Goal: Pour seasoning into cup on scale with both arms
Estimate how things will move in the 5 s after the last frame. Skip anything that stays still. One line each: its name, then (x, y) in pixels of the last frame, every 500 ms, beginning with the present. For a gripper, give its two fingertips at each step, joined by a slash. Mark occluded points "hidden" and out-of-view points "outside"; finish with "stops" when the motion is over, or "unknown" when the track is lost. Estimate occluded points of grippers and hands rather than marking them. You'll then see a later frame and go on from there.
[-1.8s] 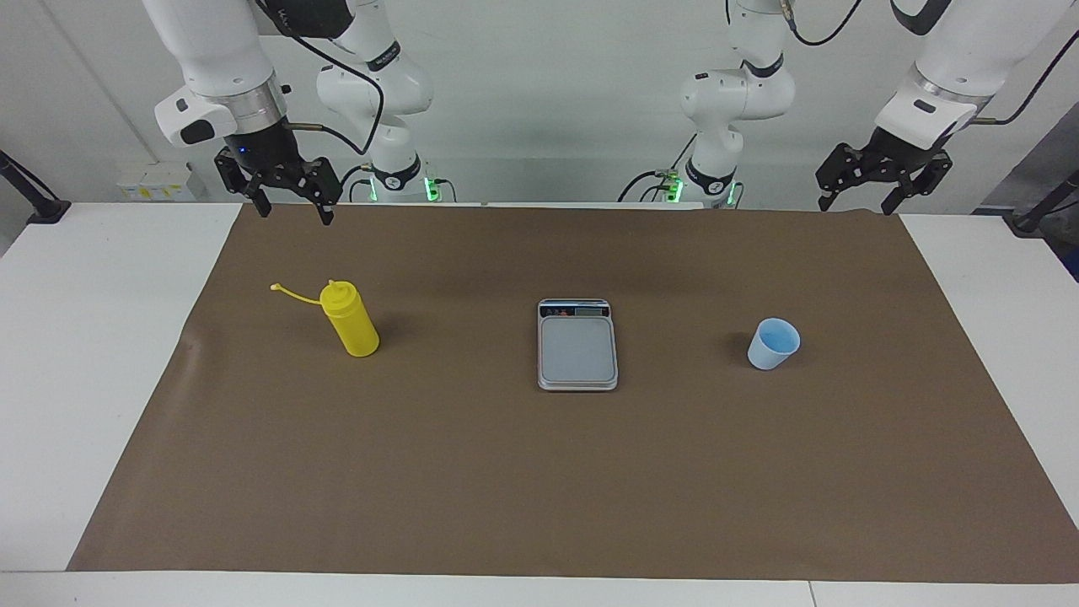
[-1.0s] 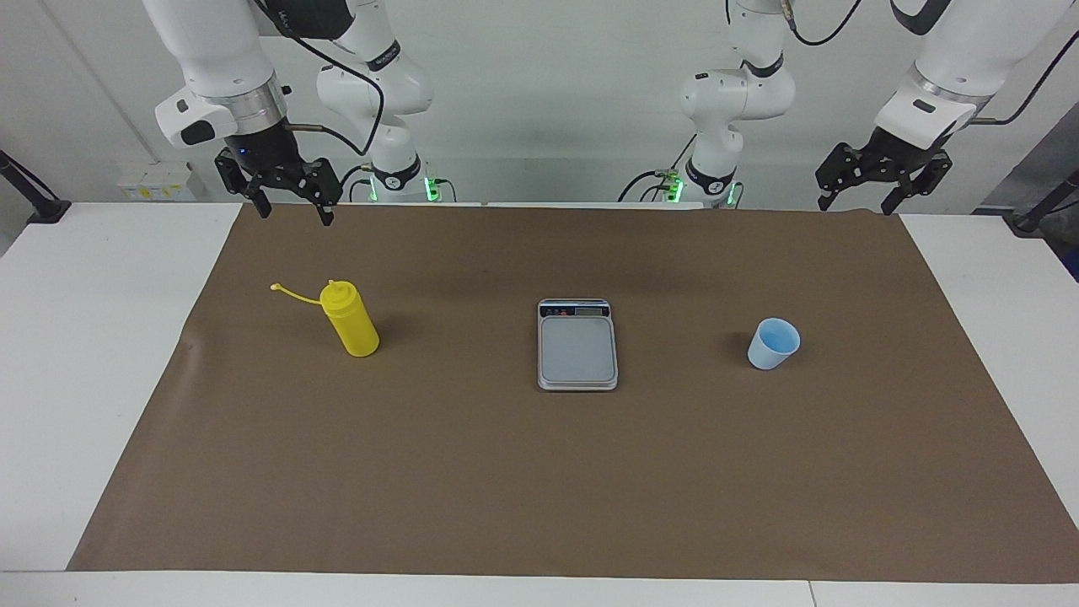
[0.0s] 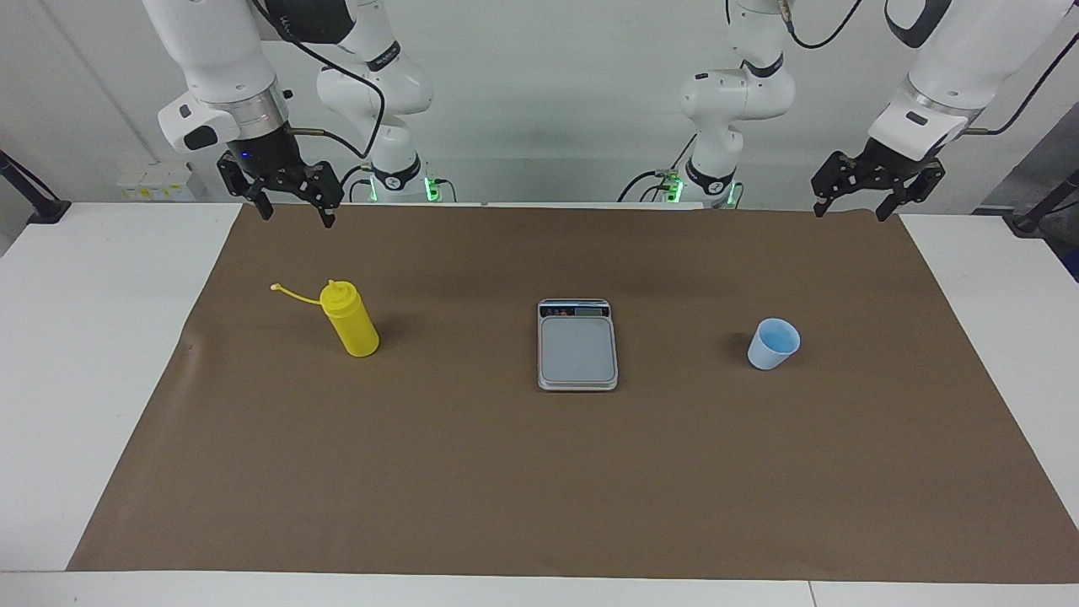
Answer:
light blue cup: (772, 344) (772, 344) (772, 344) (772, 344) (772, 344) (772, 344) (772, 344) (772, 344) (784, 334) (749, 307) (688, 297)
robot's left gripper: (819, 220)/(876, 223) (819, 231)/(874, 232) (816, 272)/(868, 270) (795, 329)/(841, 323) (786, 335)/(827, 326) (782, 336)/(819, 327) (785, 342)/(805, 336) (798, 335)/(799, 335) (806, 314)/(807, 314) (753, 295)/(754, 294) (689, 289)/(690, 289)

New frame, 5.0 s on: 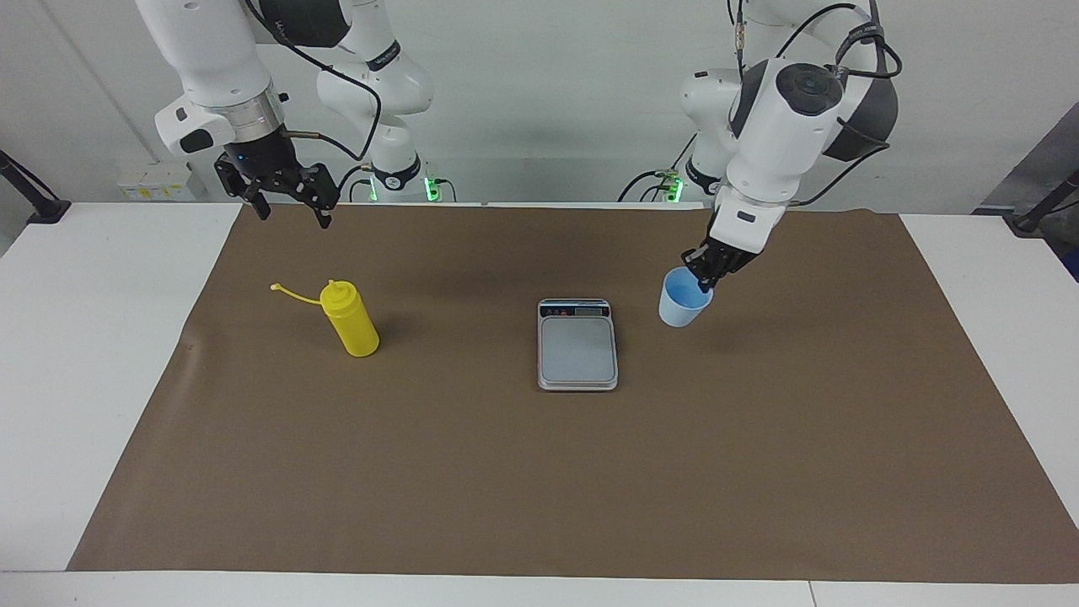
light blue cup: (683, 297) (628, 312) (595, 321) (584, 322) stops
robot's left gripper: (683, 290)/(684, 290) (632, 311)/(633, 311) (613, 318)/(614, 318) (601, 317)/(602, 317) (600, 322)/(601, 322) (593, 319)/(595, 319) (596, 320)/(597, 320) (588, 322)/(626, 318) (651, 321)/(700, 314) (723, 295)/(776, 287) (769, 255)/(824, 247)
robot's right gripper: (267, 215)/(324, 223) (265, 214)/(322, 223) (266, 214)/(322, 223) (265, 215)/(321, 224) (258, 215)/(313, 225) (256, 218)/(312, 227) (255, 233)/(312, 239) (232, 234)/(291, 235) (240, 241)/(299, 237) (238, 262)/(291, 246) (246, 274)/(294, 252)

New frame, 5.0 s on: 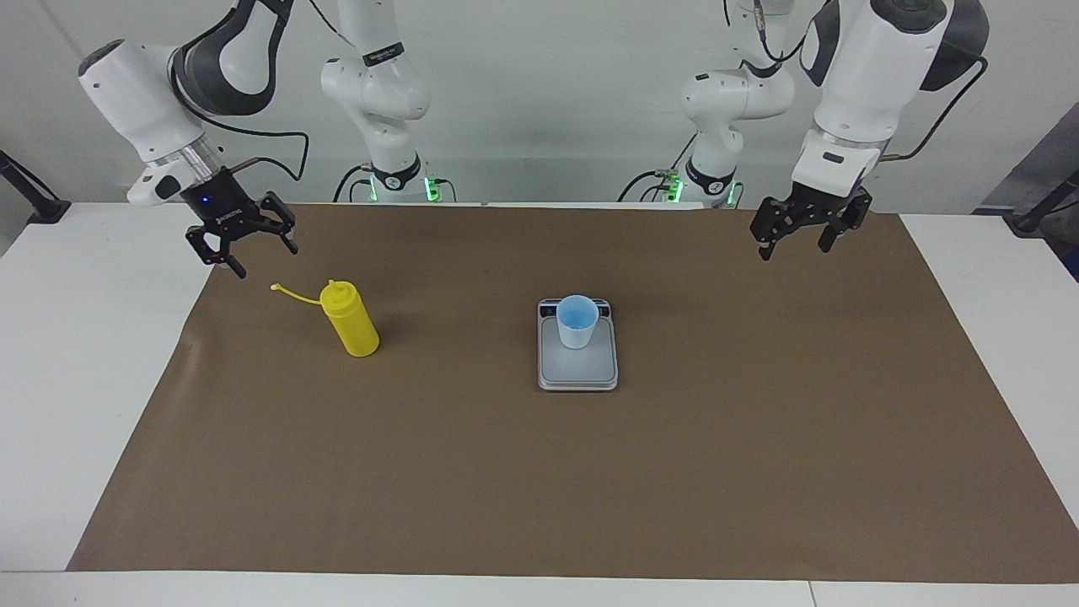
yellow squeeze bottle: (351, 320) (351, 320) (351, 320) (351, 320) (351, 320) (351, 320) (352, 320) (354, 320) (364, 326) (385, 332) (426, 332)
robot's left gripper: (766, 256)/(821, 248) (818, 241)/(875, 237) (827, 234)/(885, 232) (821, 213)/(880, 212) (812, 212)/(871, 211) (816, 212)/(875, 211) (816, 212)/(874, 210) (818, 211)/(876, 210) (824, 213)/(882, 212) (814, 234)/(871, 234) (816, 231)/(874, 230)
robot's right gripper: (245, 273)/(293, 252) (254, 287)/(298, 261) (257, 303)/(298, 274) (266, 320)/(305, 290) (300, 326)/(335, 293) (335, 330)/(368, 296) (343, 341)/(377, 308) (359, 344)/(382, 321) (358, 348)/(377, 329) (388, 360)/(409, 340) (427, 361)/(446, 341)

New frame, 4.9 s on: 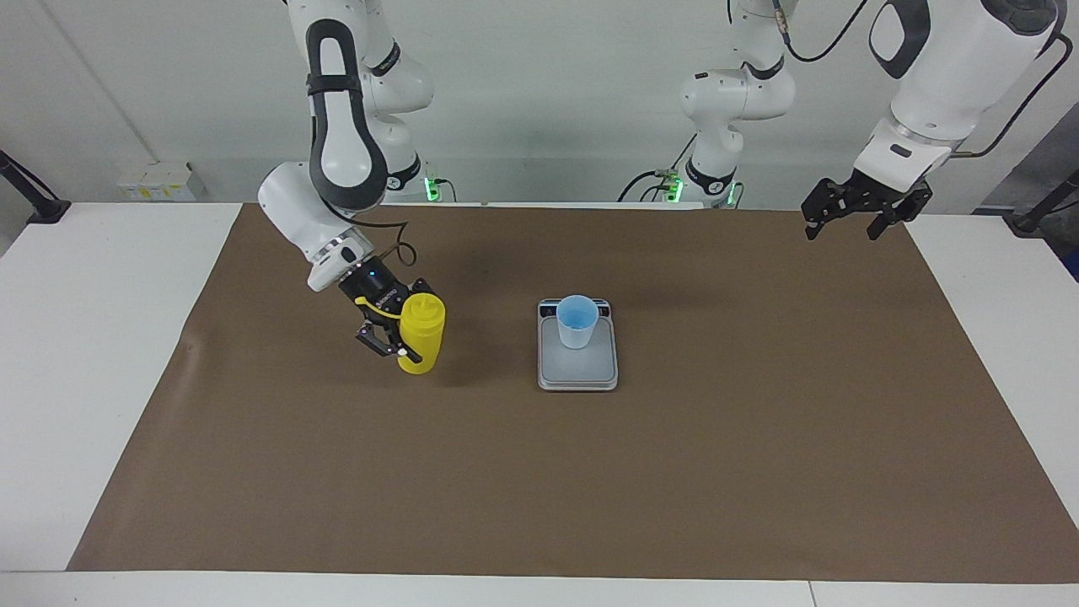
yellow squeeze bottle: (420, 332) (448, 332) (477, 332) (492, 328) (493, 328) (496, 323) (498, 318) stops
robot's right gripper: (419, 361)/(439, 341) (463, 359)/(481, 340) (482, 359)/(495, 341) (493, 347)/(500, 331) (480, 354)/(479, 340) (493, 346)/(486, 333) (494, 341)/(481, 330) (514, 337)/(496, 326) (512, 338)/(495, 327) (510, 339)/(492, 328) (493, 344)/(479, 332)

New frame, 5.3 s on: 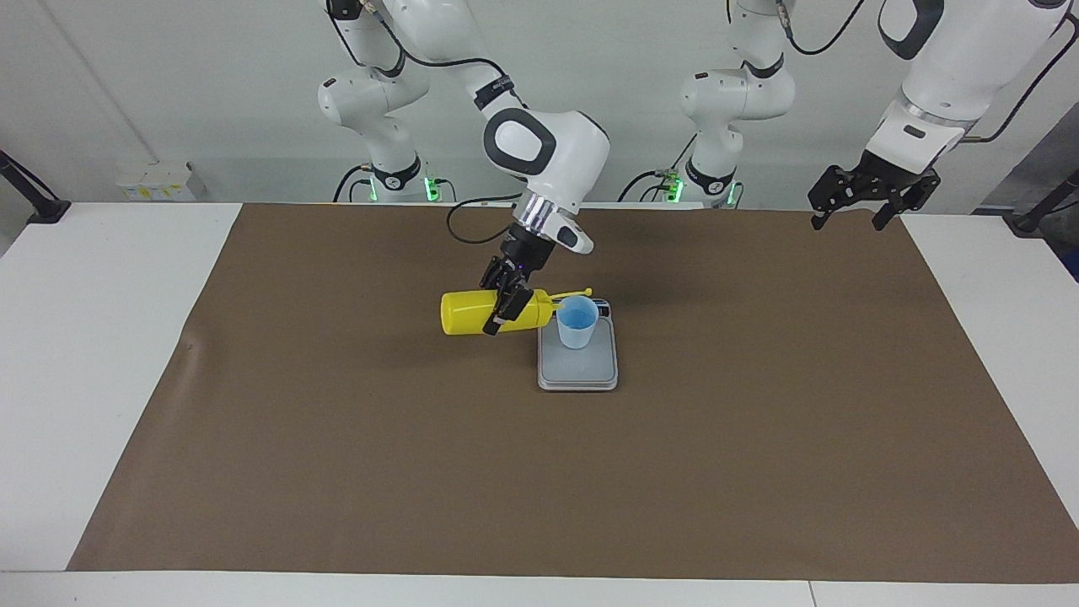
yellow squeeze bottle: (497, 312) (484, 299) (472, 287) (426, 270) (363, 268) (338, 271) (334, 281) (332, 290) (335, 298) (346, 311) (352, 319)
robot's right gripper: (487, 334)/(480, 321) (466, 318)/(470, 304) (437, 308)/(453, 292) (409, 295)/(431, 276) (355, 297)/(379, 275) (342, 301)/(362, 278) (343, 307)/(360, 284) (342, 322)/(360, 300) (348, 334)/(367, 314) (357, 341)/(376, 321) (361, 350)/(383, 328)

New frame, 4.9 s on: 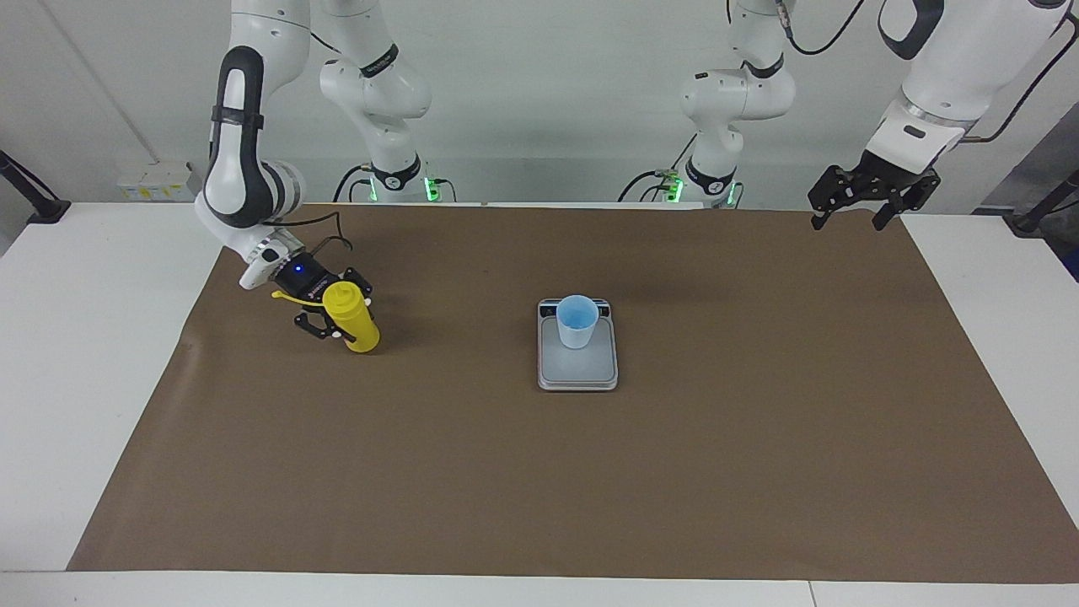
robot's right gripper: (362, 349)/(382, 329) (346, 349)/(381, 317) (341, 339)/(376, 308) (315, 323)/(345, 293) (274, 303)/(296, 276) (226, 276)/(263, 243) (237, 254)/(291, 229) (236, 219)/(301, 209) (258, 190)/(326, 187) (255, 172)/(322, 169) (276, 196)/(337, 199)

